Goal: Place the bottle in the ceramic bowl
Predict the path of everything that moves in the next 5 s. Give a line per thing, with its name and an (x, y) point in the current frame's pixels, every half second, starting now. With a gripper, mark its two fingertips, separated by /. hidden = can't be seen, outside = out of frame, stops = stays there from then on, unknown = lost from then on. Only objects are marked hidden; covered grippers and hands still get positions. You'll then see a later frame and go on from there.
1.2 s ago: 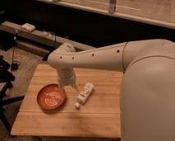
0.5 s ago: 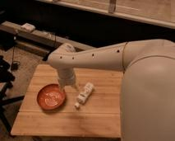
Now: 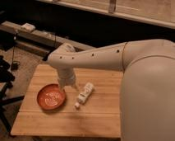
white plastic bottle: (84, 95) (84, 95) (84, 95) (84, 95) (84, 95) (84, 95) (84, 95) (84, 95) (84, 96) (84, 96) (80, 94)
robot's right gripper: (61, 94)/(78, 92) (61, 94)/(78, 92) (61, 94)/(78, 92) (61, 94)/(78, 92) (69, 89)/(85, 89) (77, 89)/(92, 89) (80, 91)/(94, 93) (79, 92)/(93, 94) (79, 93)/(92, 94) (81, 94)/(90, 95) (85, 94)/(86, 94)

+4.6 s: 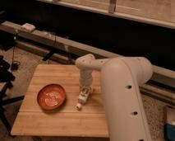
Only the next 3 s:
white plastic bottle: (84, 96) (79, 94) (73, 91) (64, 90) (55, 90) (54, 91) (53, 91)
robot's right gripper: (82, 94)/(89, 95) (85, 93)/(86, 93) (77, 88)/(78, 88) (63, 86)/(64, 86) (50, 89)/(58, 87) (45, 91)/(59, 86) (45, 92)/(58, 86)

